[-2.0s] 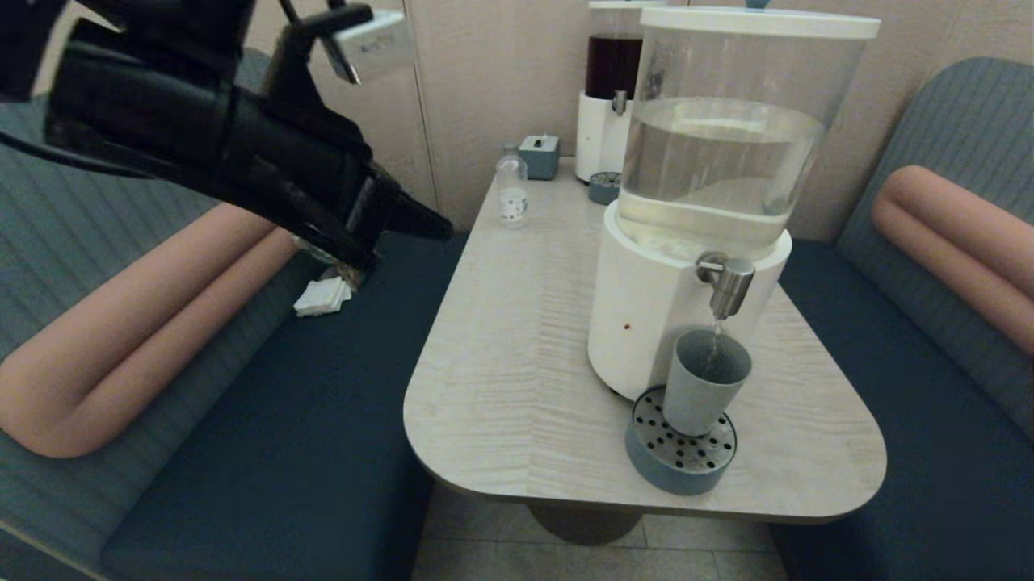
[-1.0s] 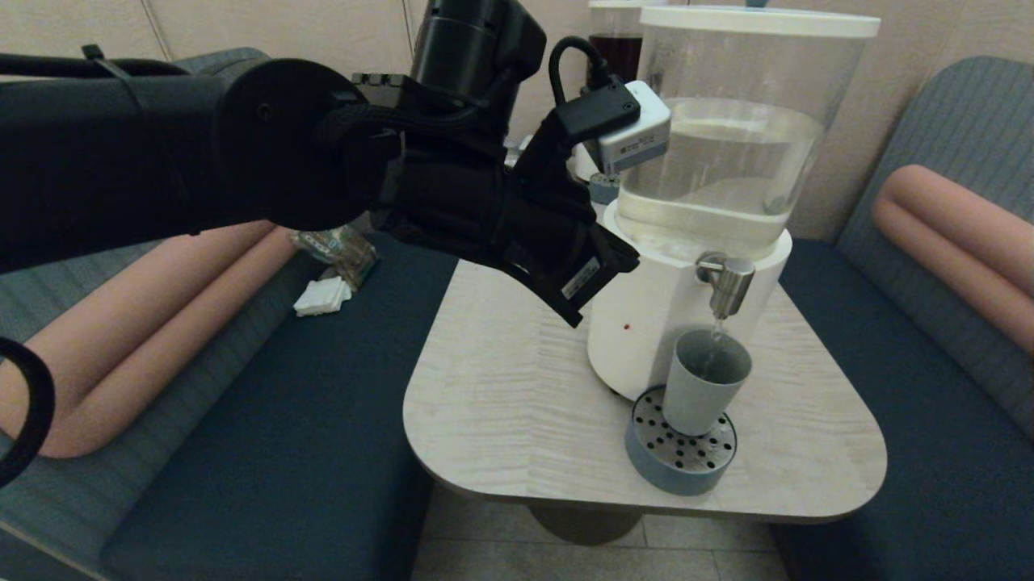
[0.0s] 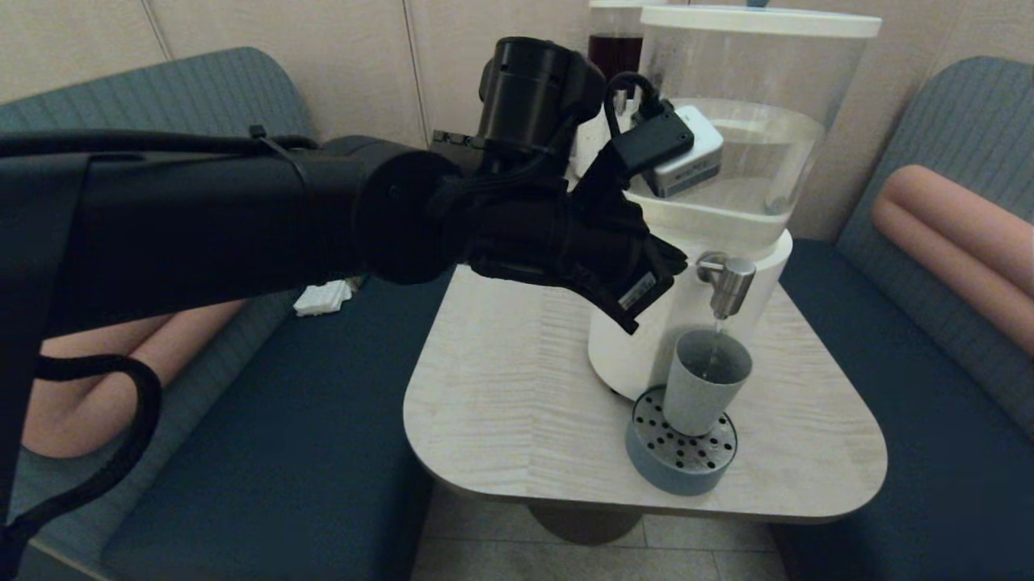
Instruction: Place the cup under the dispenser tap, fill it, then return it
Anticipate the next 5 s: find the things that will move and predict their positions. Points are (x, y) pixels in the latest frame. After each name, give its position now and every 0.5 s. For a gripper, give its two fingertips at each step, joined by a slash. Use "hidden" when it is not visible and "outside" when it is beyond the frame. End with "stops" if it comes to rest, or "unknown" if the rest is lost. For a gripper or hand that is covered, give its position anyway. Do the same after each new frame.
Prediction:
robot's left gripper: (680, 253)/(682, 255) (698, 260)/(699, 262) (703, 264)/(704, 266) (706, 263)/(707, 265) (709, 255)/(710, 257) (713, 226)/(714, 227) (712, 218)/(713, 220) (705, 220)/(706, 221) (701, 234)/(703, 236) (707, 244)/(708, 245) (711, 243)/(712, 244)

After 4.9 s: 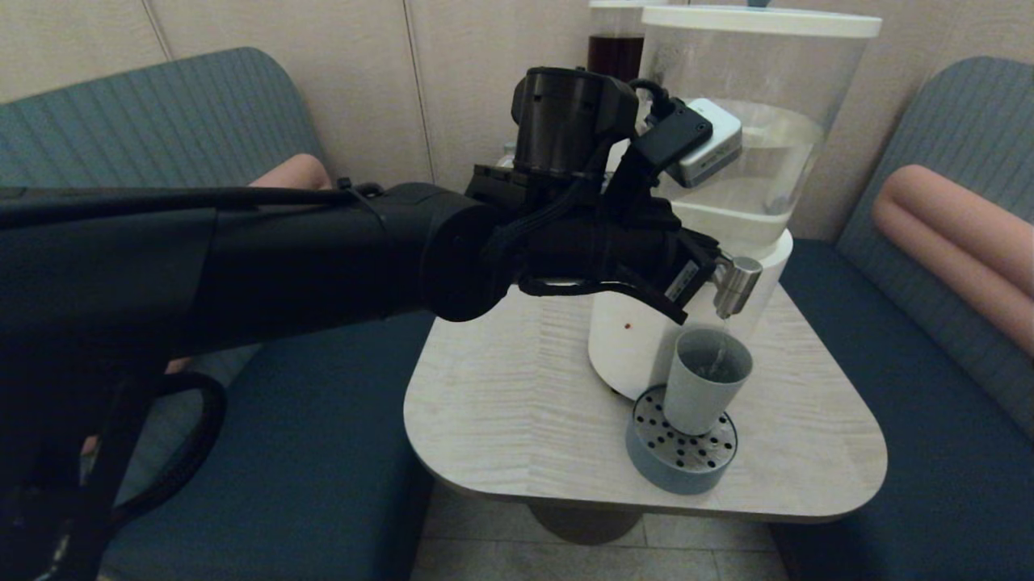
robot's left gripper: (711, 241)/(712, 242) (714, 250)/(715, 251) (726, 254)/(728, 255) (745, 262)/(746, 263) (743, 261)/(744, 262) (681, 276)/(682, 277) (571, 358)/(572, 359) (526, 402)/(528, 404) (571, 391)/(613, 448) (609, 390)/(665, 470) (619, 380)/(680, 459)

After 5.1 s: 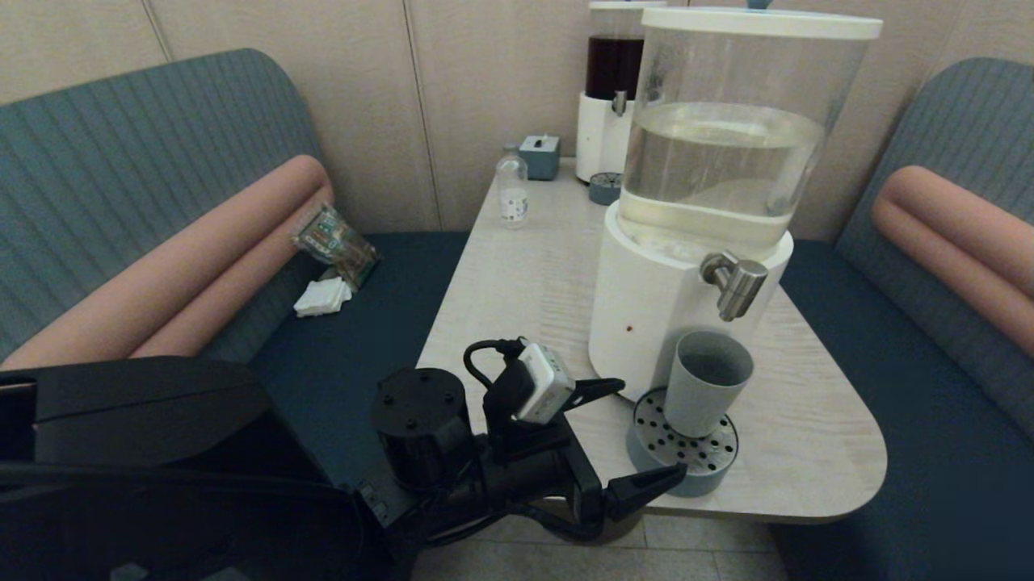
robot's left gripper: (620, 379)/(681, 459) (621, 362)/(684, 438) (612, 344)/(670, 407) (619, 346)/(675, 406) (629, 352)/(685, 412) (645, 354)/(701, 417) (653, 356)/(709, 421) (660, 353)/(715, 415) (668, 340)/(724, 399) (671, 338)/(718, 386) (679, 343)/(712, 377)

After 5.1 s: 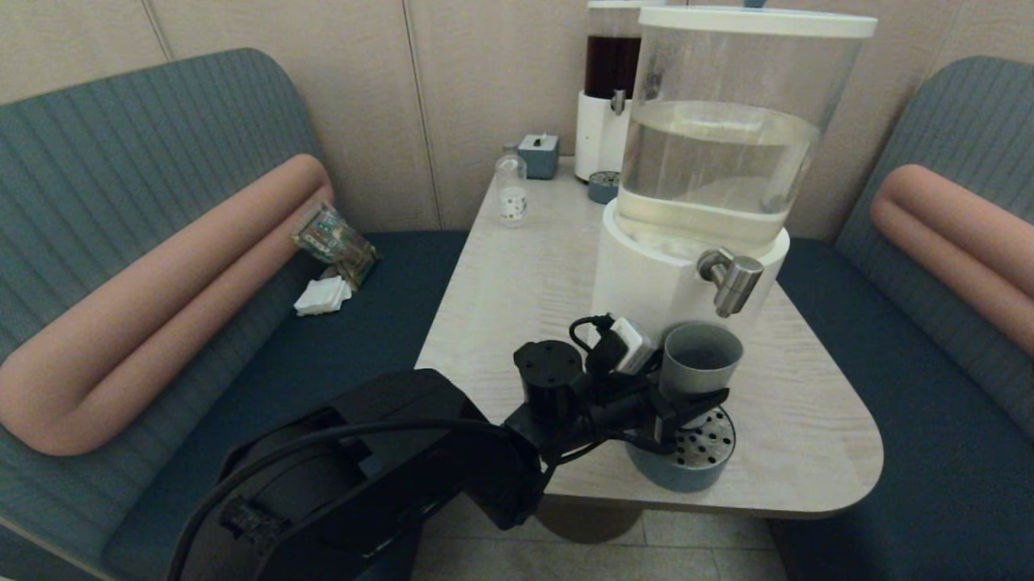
grey cup: (696, 374) (616, 347) (536, 320) (485, 299) (491, 290) (498, 313) stops
robot's left gripper: (677, 345)/(711, 379) (657, 359)/(692, 397) (539, 320)/(572, 352) (471, 266)/(502, 287) (484, 272)/(512, 289) (490, 295)/(516, 310) (486, 294)/(521, 314) (483, 296)/(523, 320) (480, 303)/(522, 328) (466, 339)/(511, 365) (413, 369)/(448, 391)

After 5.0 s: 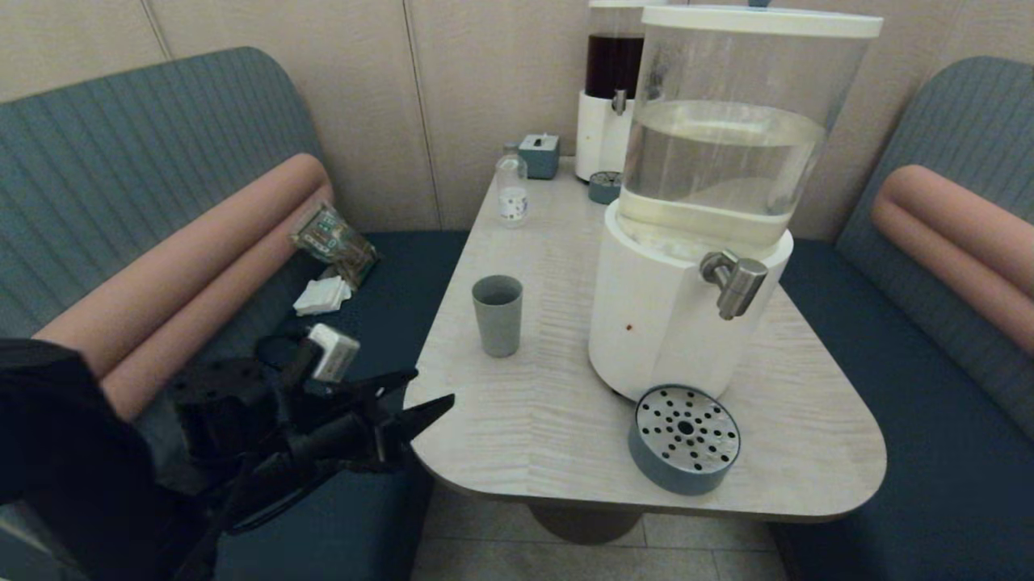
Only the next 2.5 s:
robot's left gripper: (413, 369)/(448, 391) (210, 323)/(212, 323) outside outside outside outside

